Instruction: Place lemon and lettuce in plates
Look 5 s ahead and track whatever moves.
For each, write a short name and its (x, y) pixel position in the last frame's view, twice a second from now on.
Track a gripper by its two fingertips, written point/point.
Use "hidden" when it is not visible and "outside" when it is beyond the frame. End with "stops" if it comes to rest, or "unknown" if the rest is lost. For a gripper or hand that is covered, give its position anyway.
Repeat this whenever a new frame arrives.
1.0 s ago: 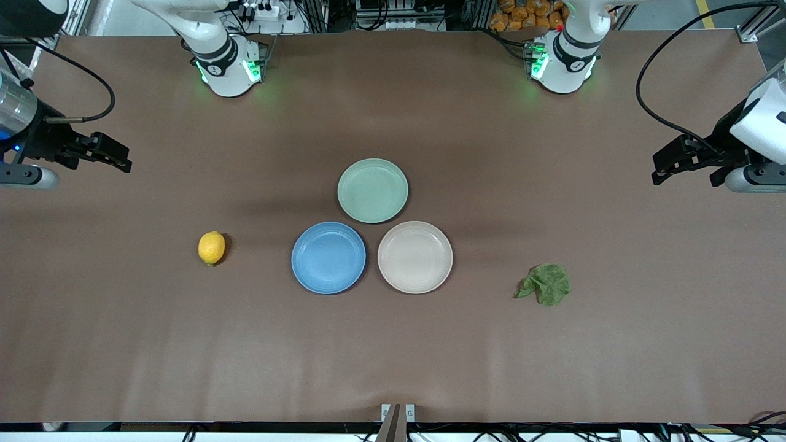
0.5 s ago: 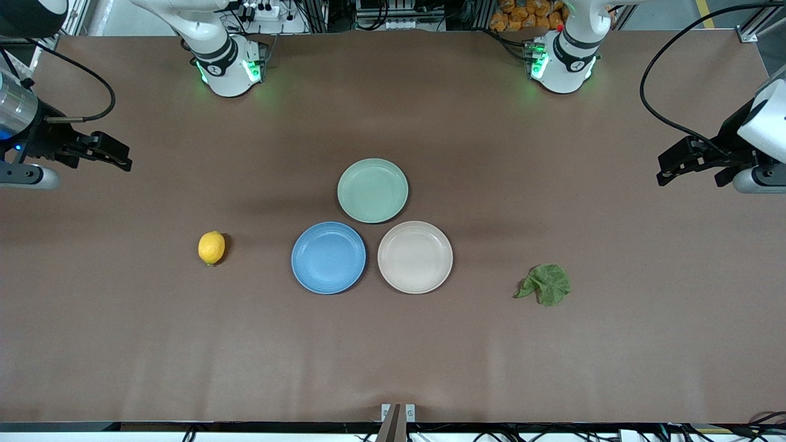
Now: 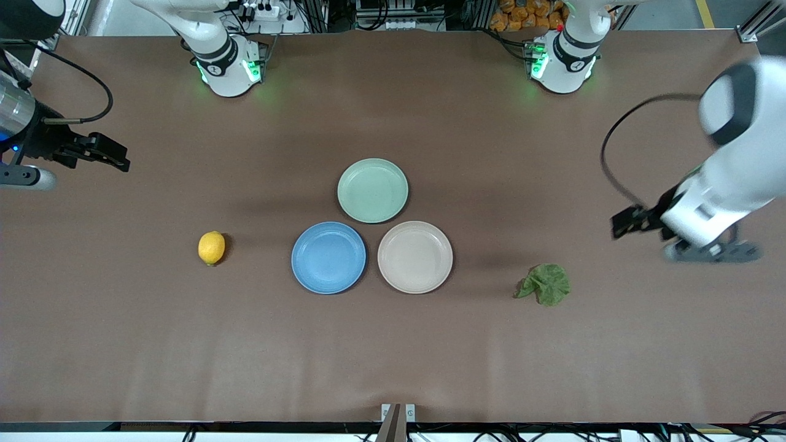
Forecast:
yellow lemon: (211, 248) (211, 248) (211, 248) (211, 248) (211, 248) (211, 248) (211, 248) (213, 248) (239, 250) (285, 248) (316, 255)
green lettuce leaf: (544, 284) (544, 284) (544, 284) (544, 284) (540, 284) (510, 272) (459, 261) (422, 255) (415, 264) stops
robot's left gripper: (617, 234)/(662, 235) (557, 275)/(593, 277) (537, 280)/(570, 283) (533, 279)/(553, 281) (543, 281)/(543, 281) (511, 267)/(512, 267) (455, 252)/(456, 251) (424, 246)/(425, 246) (415, 252)/(430, 250) (432, 255)/(471, 250) (519, 240)/(564, 234)
robot's right gripper: (78, 164)/(126, 167) (78, 164)/(126, 167) (78, 165)/(126, 168) (81, 170)/(129, 173) (115, 221)/(155, 224) (160, 248)/(194, 251) (187, 253)/(218, 255) (201, 251)/(223, 253) (216, 256)/(238, 259) (276, 251)/(297, 257) (312, 257)/(332, 263)

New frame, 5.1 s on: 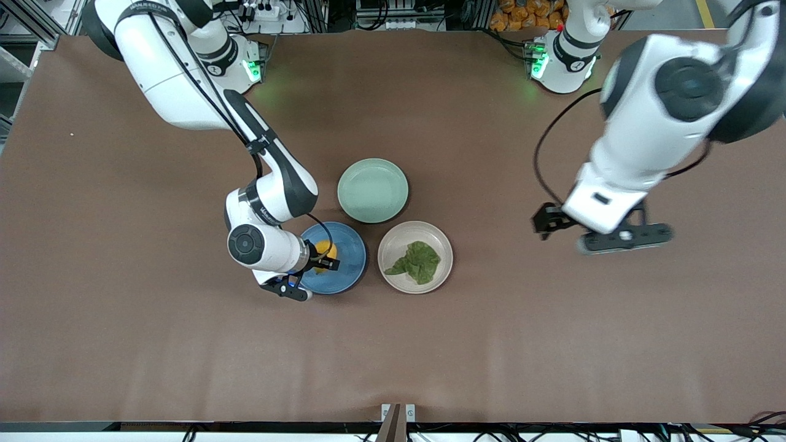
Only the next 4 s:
robot's left gripper: (546, 236)/(593, 230) (621, 199)/(672, 190) (661, 179)/(715, 172) (658, 177)/(713, 171) (658, 178)/(712, 171) (662, 178)/(717, 173) (665, 179)/(719, 174) (655, 179)/(708, 175) (653, 179)/(705, 176)
robot's right gripper: (311, 257)/(333, 263) (296, 264)/(327, 273) (196, 248)/(233, 254) (110, 199)/(157, 199) (83, 167)/(132, 170) stops

